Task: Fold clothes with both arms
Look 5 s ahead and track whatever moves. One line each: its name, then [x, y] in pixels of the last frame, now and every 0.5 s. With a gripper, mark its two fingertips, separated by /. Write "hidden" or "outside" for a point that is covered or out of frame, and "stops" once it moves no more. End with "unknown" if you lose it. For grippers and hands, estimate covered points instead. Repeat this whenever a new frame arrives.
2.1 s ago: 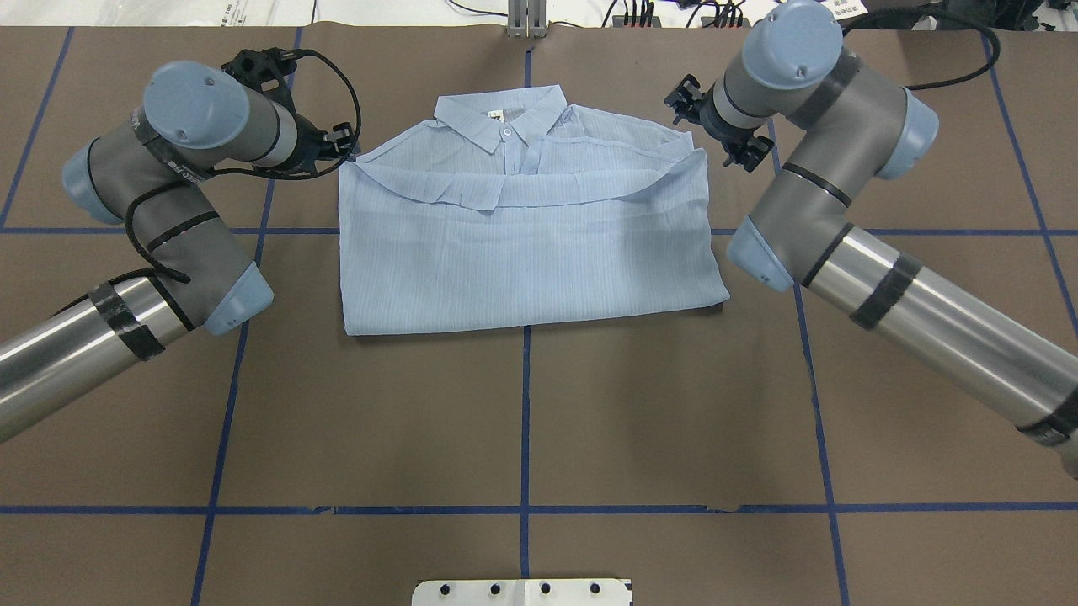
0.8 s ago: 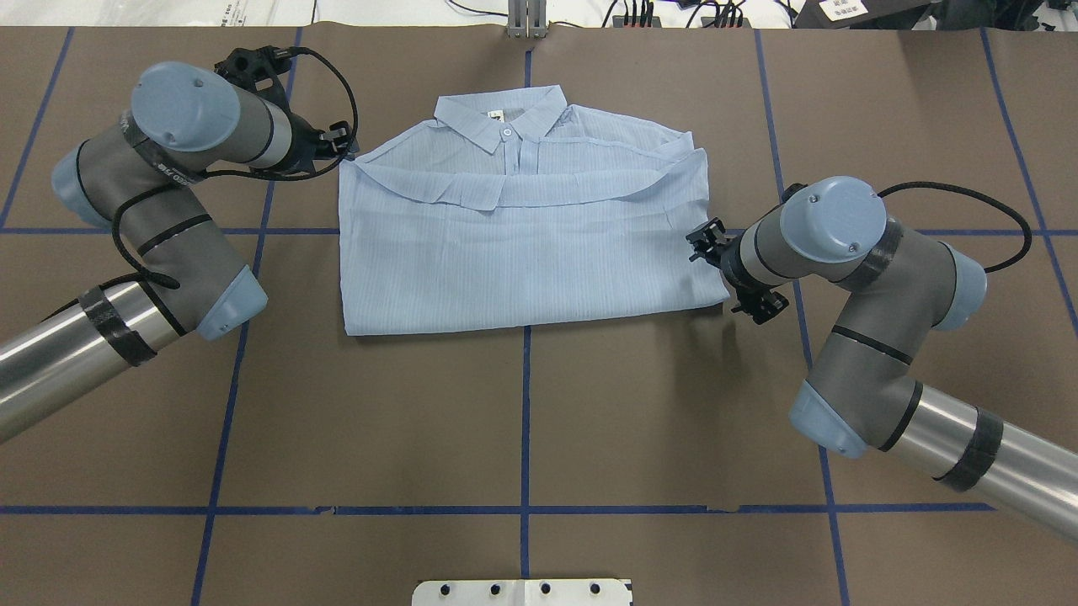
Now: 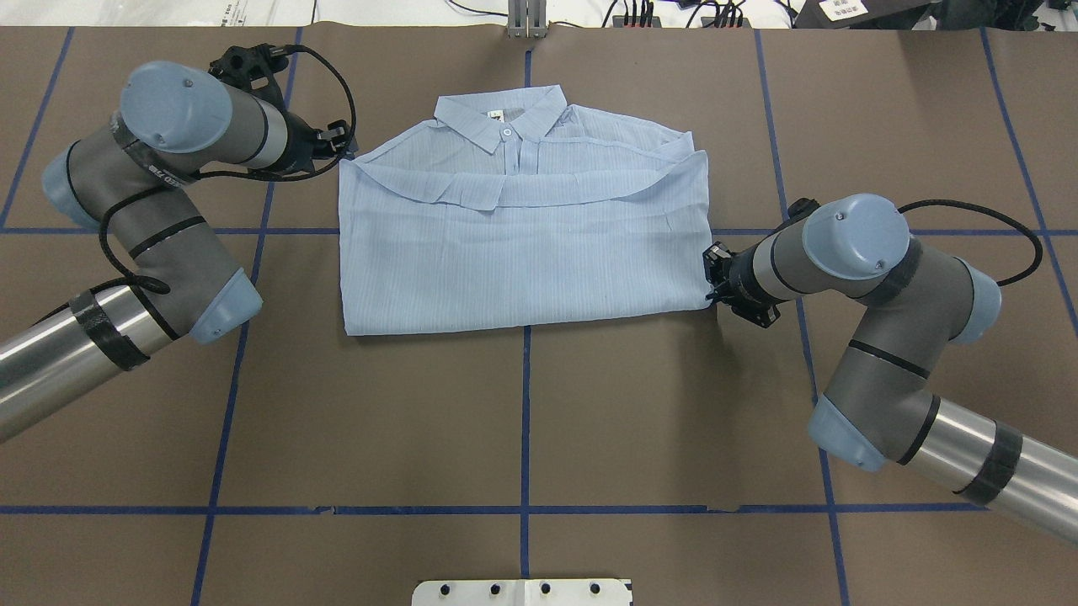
light blue collared shirt: [529, 222] [545, 248] [580, 313] [597, 369] [607, 398] [608, 402] [608, 402] [609, 402] [609, 402] [590, 386] [560, 361]
robot's left gripper: [315, 166]/[352, 154] [322, 163]/[359, 150] [357, 188]/[394, 171] [380, 224]/[418, 207] [397, 284]/[437, 264] [391, 344]/[432, 314] [387, 386]/[427, 354] [385, 390]/[422, 361] [384, 377]/[401, 364] [382, 347]/[382, 347] [368, 251]/[369, 251]
robot's right gripper: [714, 297]/[715, 297] [737, 343]/[737, 343] [726, 473]/[726, 473] [725, 561]/[725, 561] [748, 595]/outside [731, 485]/[790, 543] [696, 283]/[737, 341] [687, 256]/[726, 312] [692, 254]/[732, 308] stops

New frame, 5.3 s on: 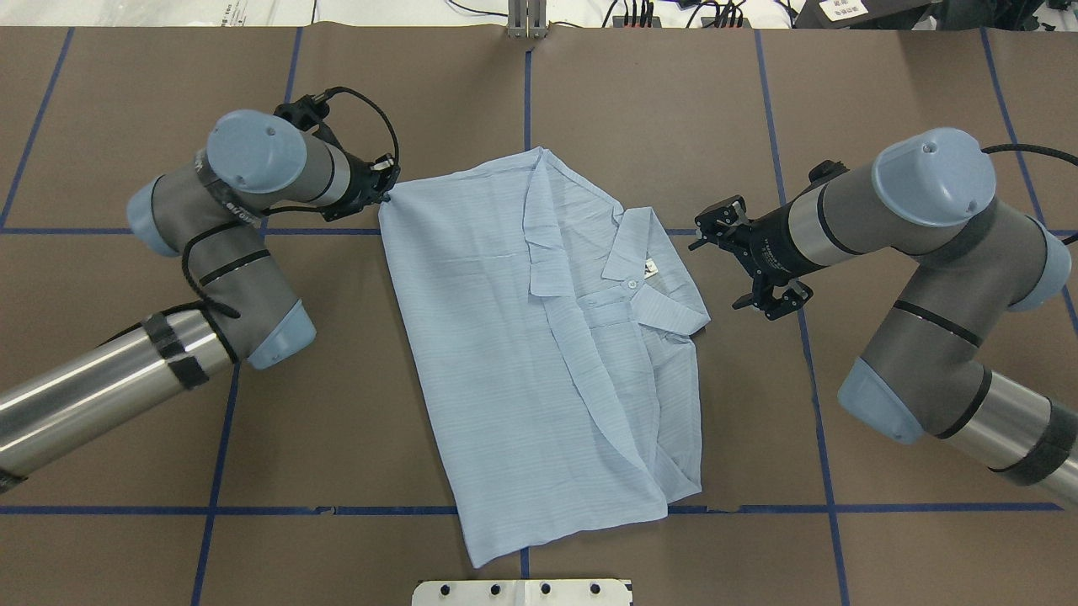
light blue collared shirt: [544, 347] [536, 332] stops
robot's left gripper: [386, 198]/[387, 198] [422, 149]/[423, 148] [420, 147]/[442, 129] [398, 150]/[426, 126] [375, 132]/[402, 107] [370, 130]/[397, 104] [365, 126]/[392, 100] [361, 126]/[388, 99] [355, 129]/[383, 101] stops
robot's right gripper: [694, 248]/[735, 301] [684, 243]/[724, 296] [622, 270]/[668, 315] [555, 365]/[616, 383] [554, 412]/[619, 403] [574, 432]/[636, 415] [639, 408]/[700, 388] [707, 401]/[770, 380] [682, 399]/[750, 393] [627, 416]/[695, 435] [584, 426]/[638, 474]

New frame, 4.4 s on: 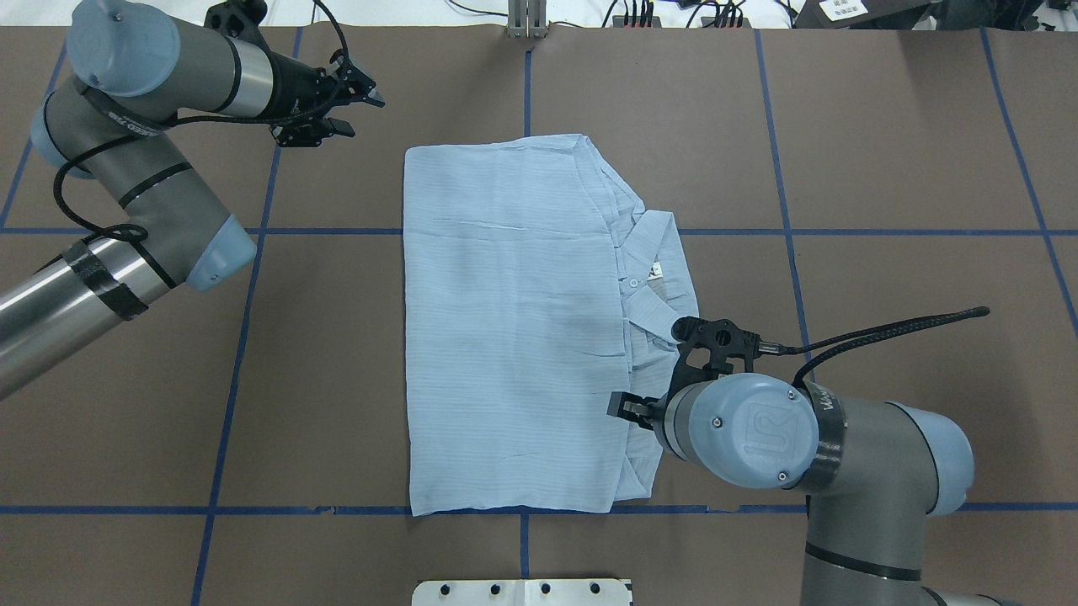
robot's left gripper: [355, 130]/[382, 103] [353, 132]/[380, 106] [352, 132]/[380, 105] [352, 132]/[380, 105] [352, 132]/[380, 105] [353, 131]/[381, 104] [353, 130]/[381, 102] [353, 129]/[381, 101] [354, 128]/[382, 100] [346, 168]/[375, 138] [397, 326]/[427, 292]
robot's right gripper: [632, 412]/[701, 430] [587, 426]/[644, 473] [581, 446]/[624, 503] [583, 467]/[624, 527] [591, 465]/[632, 523] [598, 455]/[637, 513] [595, 462]/[633, 519] [596, 468]/[621, 507] [603, 486]/[604, 487] stops

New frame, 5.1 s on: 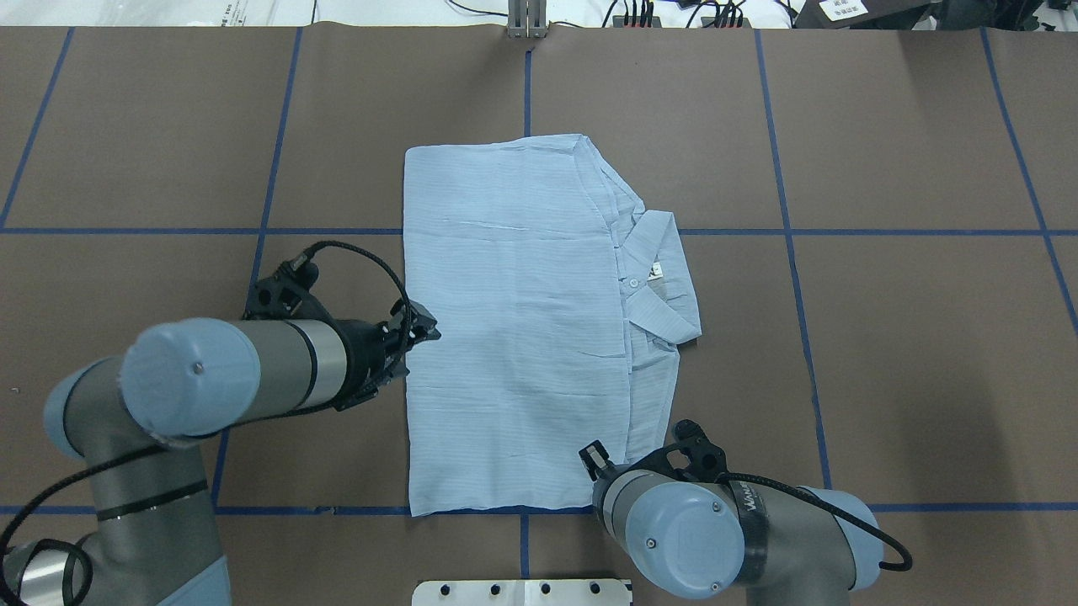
robot's left gripper: [405, 361]/[435, 328] [408, 422]/[438, 391] [398, 459]/[427, 429] [398, 476]/[427, 447] [403, 494]/[432, 467] [409, 506]/[434, 483] [420, 505]/[427, 498] [431, 501]/[431, 501] [425, 507]/[425, 507] [421, 434]/[422, 433] [419, 302]/[420, 301]
robot's right gripper: [603, 484]/[603, 484] [605, 481]/[605, 481] [606, 478]/[606, 479] [607, 478]/[607, 479] [607, 479]/[607, 479] [606, 480]/[606, 480] [608, 480]/[608, 480] [607, 484]/[607, 485] [622, 493]/[622, 494] [633, 396]/[633, 397] [615, 279]/[615, 280]

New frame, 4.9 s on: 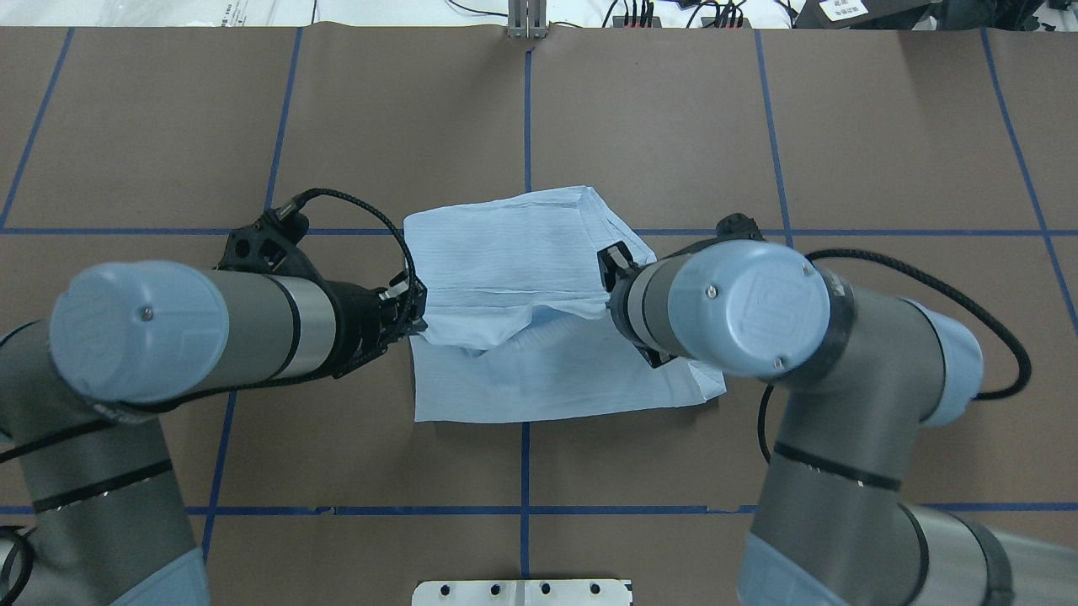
light blue collared shirt: [544, 315] [543, 301] [541, 286] stops
robot's left gripper: [421, 325]/[421, 325] [423, 264]/[424, 264] [414, 209]/[415, 208] [414, 197]/[414, 196] [381, 187]/[412, 162] [338, 180]/[376, 164] [156, 151]/[216, 155] outside outside outside outside
robot's right gripper: [616, 307]/[616, 307] [597, 225]/[598, 225] [574, 183]/[574, 183] [571, 178]/[576, 188] [590, 153]/[619, 198] [684, 141]/[727, 181] [861, 140]/[918, 162] [1034, 186]/outside outside outside outside

